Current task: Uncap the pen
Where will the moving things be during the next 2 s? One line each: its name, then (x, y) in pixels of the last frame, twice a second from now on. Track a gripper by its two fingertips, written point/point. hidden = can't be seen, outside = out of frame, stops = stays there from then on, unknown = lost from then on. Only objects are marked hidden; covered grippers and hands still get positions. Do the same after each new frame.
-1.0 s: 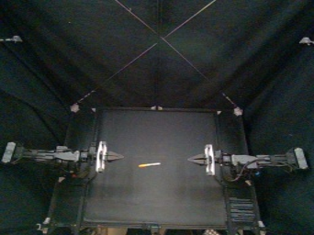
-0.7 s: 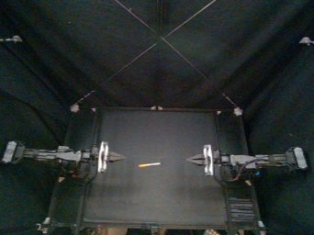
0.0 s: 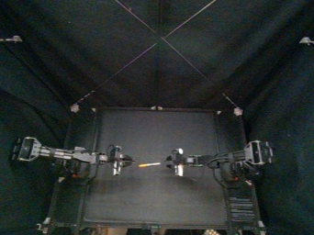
white pen with orange cap: (150, 165) (150, 165) (150, 163) (154, 161) (157, 159)
left gripper: (135, 160)/(135, 162) (136, 158)/(134, 169) (137, 158)/(135, 169) (145, 157)/(144, 164) (149, 157)/(149, 162)
right gripper: (164, 161)/(164, 164) (158, 159)/(158, 167) (156, 162)/(156, 165) (161, 160)/(161, 162) (164, 158)/(164, 161)

